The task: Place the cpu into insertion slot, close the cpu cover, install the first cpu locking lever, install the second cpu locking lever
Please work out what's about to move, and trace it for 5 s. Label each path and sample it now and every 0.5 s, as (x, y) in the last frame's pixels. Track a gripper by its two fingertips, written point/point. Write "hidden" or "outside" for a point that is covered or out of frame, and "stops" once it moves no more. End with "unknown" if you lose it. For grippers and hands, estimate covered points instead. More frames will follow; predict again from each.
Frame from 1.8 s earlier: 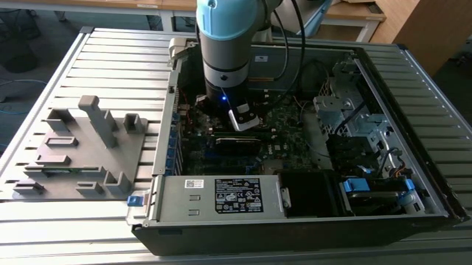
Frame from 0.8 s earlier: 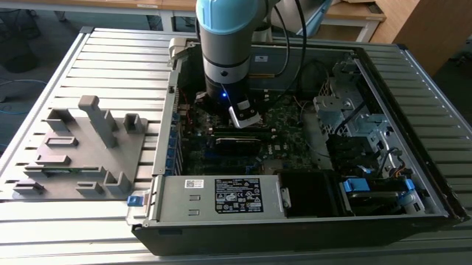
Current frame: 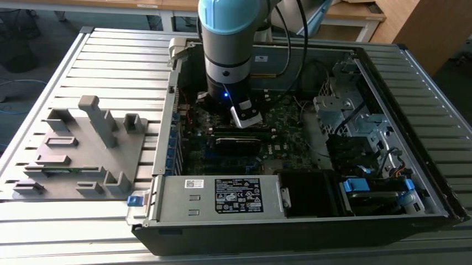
gripper: (230, 122)/(230, 122) (230, 122)/(230, 122) (230, 122)/(230, 122) (230, 121)/(230, 121) (230, 118)/(230, 118) (230, 119)/(230, 119) (232, 119)/(232, 119) (236, 118)/(236, 118) (237, 117)/(237, 117) (237, 116)/(237, 116) (241, 116)/(241, 116)

